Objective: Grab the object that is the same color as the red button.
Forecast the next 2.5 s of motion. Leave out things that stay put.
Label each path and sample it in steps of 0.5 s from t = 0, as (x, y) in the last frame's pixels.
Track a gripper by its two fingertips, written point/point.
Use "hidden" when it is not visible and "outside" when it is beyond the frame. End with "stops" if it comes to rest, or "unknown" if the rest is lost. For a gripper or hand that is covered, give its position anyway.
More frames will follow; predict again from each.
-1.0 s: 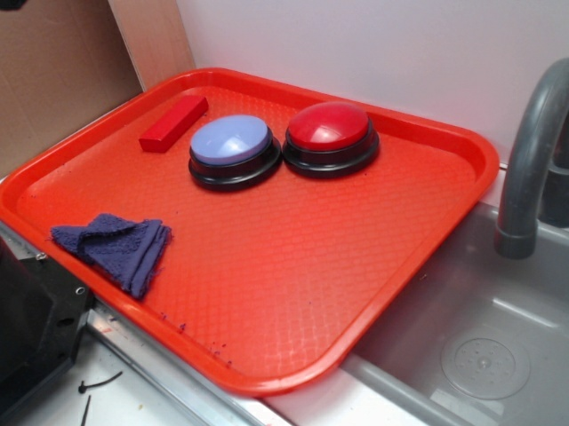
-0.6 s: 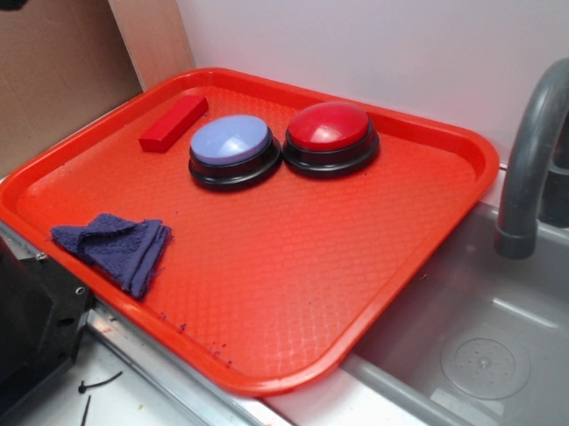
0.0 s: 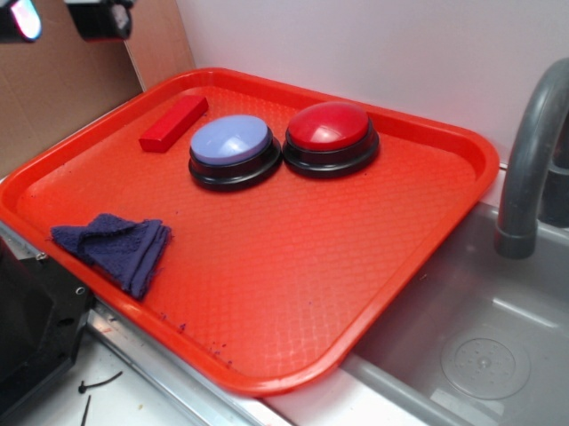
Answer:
red rectangular block: (174, 123) (174, 123) (174, 123) (163, 117) (145, 106) (130, 98)
robot's right gripper: (33, 40)/(107, 37) (78, 74)/(145, 62) (139, 121)/(194, 111) (162, 125)/(211, 114) (161, 129)/(197, 121) (133, 86)/(175, 83)

